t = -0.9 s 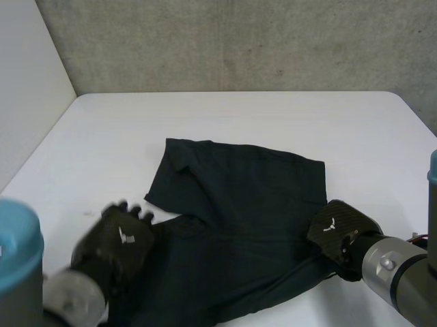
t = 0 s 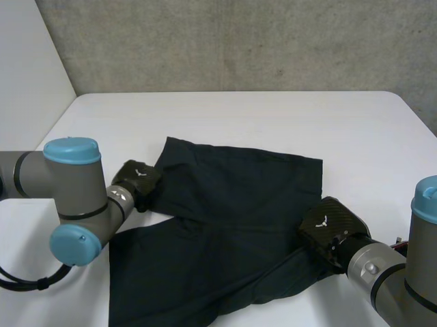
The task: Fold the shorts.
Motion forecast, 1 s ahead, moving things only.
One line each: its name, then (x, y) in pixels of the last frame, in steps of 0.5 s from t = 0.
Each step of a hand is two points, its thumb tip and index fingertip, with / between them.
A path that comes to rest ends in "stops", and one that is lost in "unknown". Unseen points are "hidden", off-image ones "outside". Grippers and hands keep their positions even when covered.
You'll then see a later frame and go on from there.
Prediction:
black shorts: (216, 235) (213, 236) (220, 227)
left robot hand: (154, 198)/(158, 184) (145, 185)/(146, 155) (149, 300)/(150, 281)
right robot hand: (309, 252)/(302, 232) (307, 249)/(300, 228) (313, 235)/(302, 218)

